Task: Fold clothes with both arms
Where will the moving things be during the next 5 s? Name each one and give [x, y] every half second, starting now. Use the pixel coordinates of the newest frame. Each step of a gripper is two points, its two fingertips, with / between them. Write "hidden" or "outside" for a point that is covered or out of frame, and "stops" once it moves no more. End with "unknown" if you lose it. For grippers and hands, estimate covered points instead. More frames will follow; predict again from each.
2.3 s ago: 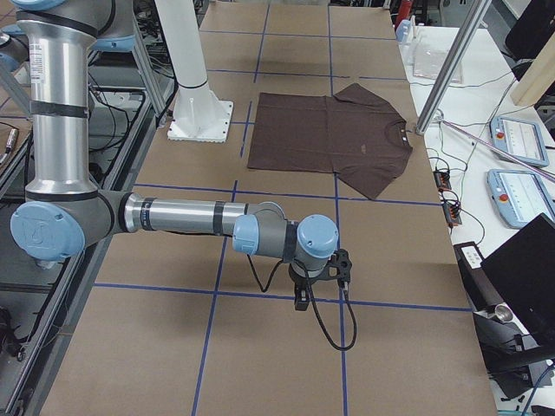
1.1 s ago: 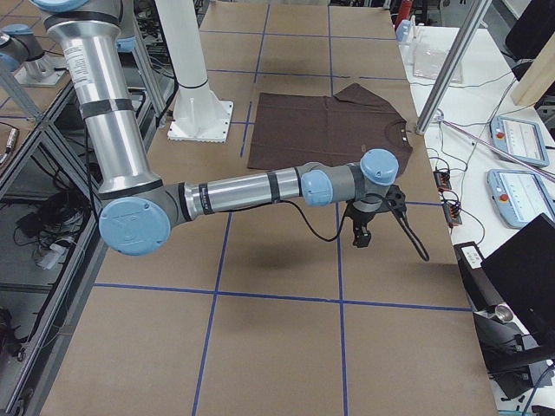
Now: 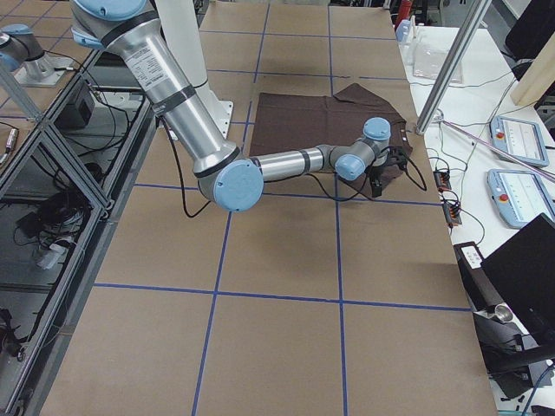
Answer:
robot's right gripper: [370, 177]/[375, 196] [368, 184]/[373, 202] [369, 185]/[373, 203] [369, 189]/[373, 206] [370, 192]/[373, 200] [372, 193]/[372, 193] [371, 192]/[373, 198] [369, 186]/[374, 204] [369, 188]/[373, 205] [369, 190]/[371, 201] [371, 186]/[371, 186]

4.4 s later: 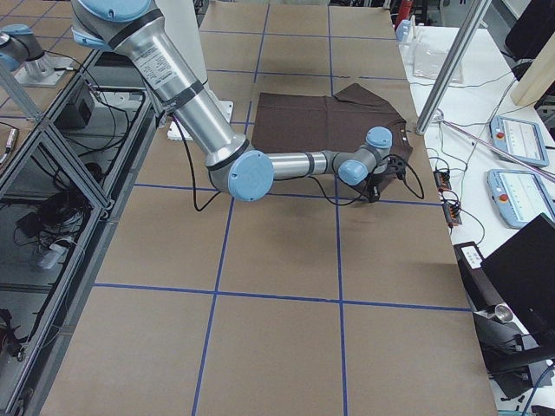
robot's left gripper: outside/[339, 0] outside/[339, 0] outside/[339, 0] outside/[339, 0] outside [346, 18]/[345, 24] [350, 51]/[353, 57] [353, 71]/[357, 79] [354, 76]/[358, 85] stops
robot's right gripper: [369, 190]/[372, 202] [371, 189]/[371, 190] [372, 159]/[372, 159] [365, 140]/[366, 141] [362, 132]/[365, 143] [349, 123]/[352, 140] [336, 120]/[338, 138] stops

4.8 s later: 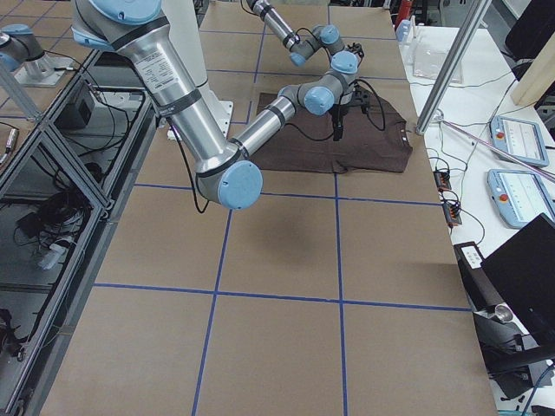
robot's left gripper: [353, 78]/[357, 88] [354, 81]/[356, 88] [355, 83]/[356, 88] [358, 85]/[358, 85] [366, 88]/[366, 88] [367, 99]/[367, 99] [363, 100]/[367, 104] [341, 85]/[345, 93] [318, 58]/[319, 65] [313, 52]/[314, 58] [313, 52]/[314, 58]
robot's right gripper: [334, 122]/[336, 140] [334, 122]/[336, 140] [334, 122]/[336, 140] [335, 122]/[336, 140] [335, 123]/[337, 141] [335, 122]/[337, 140] [335, 124]/[336, 142] [324, 128]/[325, 146] [282, 140]/[279, 158] [255, 156]/[250, 173] [252, 157]/[247, 174]

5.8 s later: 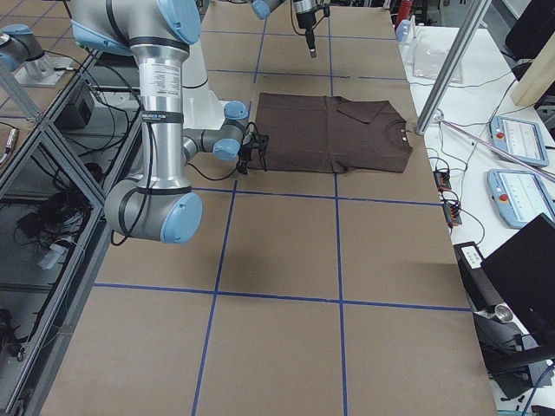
robot's left gripper: [313, 52]/[314, 58] [314, 52]/[314, 58] [314, 52]/[314, 58] [314, 52]/[314, 59] [313, 53]/[313, 59] [287, 64]/[292, 70] [261, 83]/[267, 91] [259, 86]/[266, 94] [259, 88]/[265, 96] [258, 90]/[264, 97] [259, 92]/[262, 97]
robot's right gripper: [249, 161]/[245, 173] [248, 161]/[245, 173] [248, 162]/[245, 171] [248, 164]/[248, 167] [249, 163]/[249, 163] [251, 156]/[251, 157] [255, 154]/[255, 155] stops

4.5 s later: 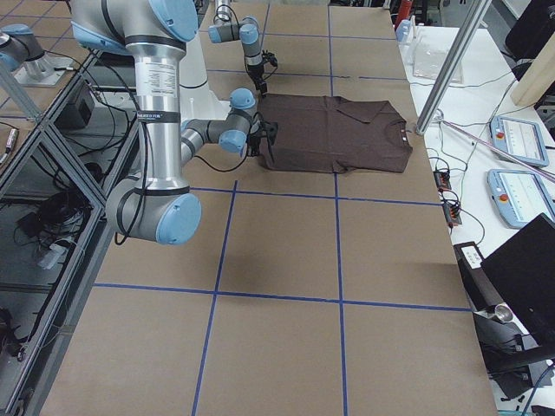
dark brown T-shirt: [331, 133] [331, 133] [331, 133] [327, 131] [319, 127] [304, 124] [307, 123] [316, 123] [324, 122] [327, 122] [329, 122]
robot's left gripper: [258, 90]/[264, 97] [259, 93]/[262, 97] [259, 95]/[260, 96] [260, 94]/[260, 94] [246, 80]/[246, 80] [230, 72]/[230, 72] [253, 66]/[253, 66] [281, 61]/[282, 61] [311, 63]/[311, 63] [331, 68]/[332, 68] [340, 70]/[341, 70]
robot's right gripper: [257, 155]/[257, 155] [257, 155]/[257, 155] [258, 155]/[258, 155] [257, 154]/[257, 155] [245, 147]/[245, 148] [227, 138]/[227, 138] [258, 130]/[258, 131] [305, 126]/[304, 127] [332, 127]/[332, 128] [352, 133]/[352, 133] [359, 133]/[359, 134]

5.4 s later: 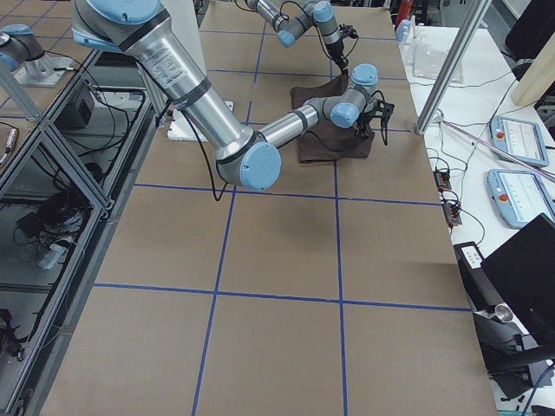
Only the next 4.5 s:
dark brown T-shirt: [330, 122] [331, 121] [332, 122] [332, 123] [332, 124] [332, 124] [332, 124] [326, 128] [319, 132] [313, 137]
robot's right gripper: [363, 136]/[362, 136] [367, 138]/[367, 138] [368, 135]/[368, 135] [367, 135]/[367, 136] [359, 132]/[353, 148] [322, 143]/[316, 161] [308, 150]/[304, 164] [308, 157]/[306, 162] [306, 160]/[306, 160] [278, 161]/[278, 162]

